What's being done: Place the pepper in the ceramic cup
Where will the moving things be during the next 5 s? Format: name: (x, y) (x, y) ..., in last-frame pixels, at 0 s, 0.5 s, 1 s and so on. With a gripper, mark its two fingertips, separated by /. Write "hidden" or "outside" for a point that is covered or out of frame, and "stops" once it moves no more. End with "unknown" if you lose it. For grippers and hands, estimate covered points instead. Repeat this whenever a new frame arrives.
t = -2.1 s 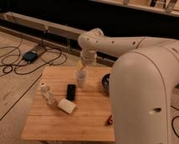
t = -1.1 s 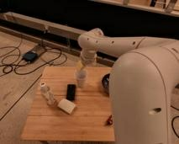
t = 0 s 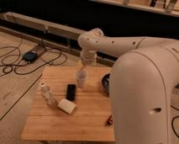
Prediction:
robot's right gripper: (79, 73)/(93, 66) (84, 76)/(99, 70) (92, 87)/(109, 82) (100, 100)/(118, 99) (102, 106)/(120, 107) (105, 109)/(122, 112) (106, 111)/(123, 115) (107, 113)/(124, 117) (107, 113)/(124, 117) (109, 113)/(122, 116) (114, 114)/(116, 114)

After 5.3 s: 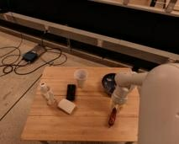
red pepper: (113, 117) (111, 106) (107, 90) (101, 75) (93, 66) (86, 63) (82, 66) (81, 70) (81, 75) (81, 77) (81, 77)
robot's right gripper: (113, 112)/(115, 113) (111, 102)/(113, 103) (106, 85)/(108, 85) (99, 69)/(101, 69) (90, 60)/(92, 59) (83, 58)/(84, 57) (80, 61)/(81, 60) (76, 67)/(82, 64) (73, 71)/(85, 63) stops

